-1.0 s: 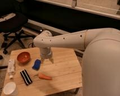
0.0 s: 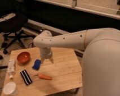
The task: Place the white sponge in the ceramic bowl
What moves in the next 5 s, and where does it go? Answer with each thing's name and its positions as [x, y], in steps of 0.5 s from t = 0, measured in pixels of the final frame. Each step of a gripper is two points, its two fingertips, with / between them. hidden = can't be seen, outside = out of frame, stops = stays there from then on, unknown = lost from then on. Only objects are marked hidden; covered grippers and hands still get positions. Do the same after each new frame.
robot's right gripper: [42, 63]/[54, 62] [42, 63]/[54, 62] [42, 63]/[54, 62] [41, 63]/[52, 62] [36, 65]/[46, 64] [34, 65]/[45, 64] [30, 65]/[41, 64] [30, 65]/[41, 64] [31, 62]/[42, 62] [32, 61]/[42, 61] [33, 63]/[43, 62]

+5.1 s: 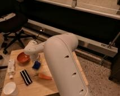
blue and white sponge: [37, 65] [37, 65] [37, 65] [37, 65] [37, 65] [35, 62] [30, 59] [26, 57] [21, 58] [21, 58] [23, 58]
robot's right gripper: [33, 63]/[42, 62] [32, 63]/[42, 63] [32, 64]/[42, 63] [33, 65]/[41, 64] [37, 64]/[38, 64] [37, 61]/[37, 61] [34, 56]/[35, 55] [27, 54]/[28, 54] [20, 56]/[26, 56] [15, 56]/[29, 54] [16, 55]/[29, 54]

